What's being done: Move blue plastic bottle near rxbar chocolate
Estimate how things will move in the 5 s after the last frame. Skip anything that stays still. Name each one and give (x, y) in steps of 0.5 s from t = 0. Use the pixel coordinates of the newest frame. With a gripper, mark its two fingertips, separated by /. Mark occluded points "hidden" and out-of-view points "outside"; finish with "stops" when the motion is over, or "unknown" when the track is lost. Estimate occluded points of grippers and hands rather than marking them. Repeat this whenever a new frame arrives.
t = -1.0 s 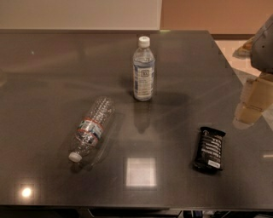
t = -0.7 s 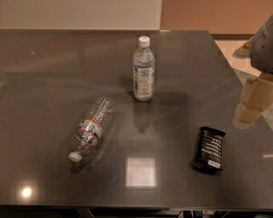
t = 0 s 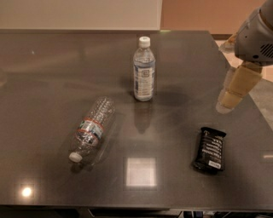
blue-labeled plastic bottle: (144, 72) (144, 72) (144, 72) (144, 72) (144, 72) (143, 72) (148, 73) (155, 75) (162, 77) (172, 86) (182, 96)
robot gripper: (222, 110)/(221, 49) (197, 96)/(199, 44) (175, 86)/(180, 41) (161, 82)/(166, 41) (151, 78)/(156, 45) (144, 73)/(149, 50) (146, 73)/(151, 52) (152, 76)/(157, 53) (159, 78)/(163, 54) (170, 88)/(174, 63) (181, 97)/(185, 71)

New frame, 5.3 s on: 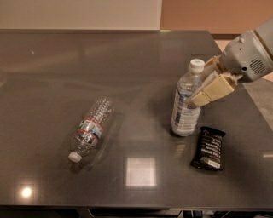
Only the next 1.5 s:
robot gripper: (189, 103)/(193, 76) (190, 107)/(195, 80) (189, 106)/(195, 80) (198, 118)/(198, 68)

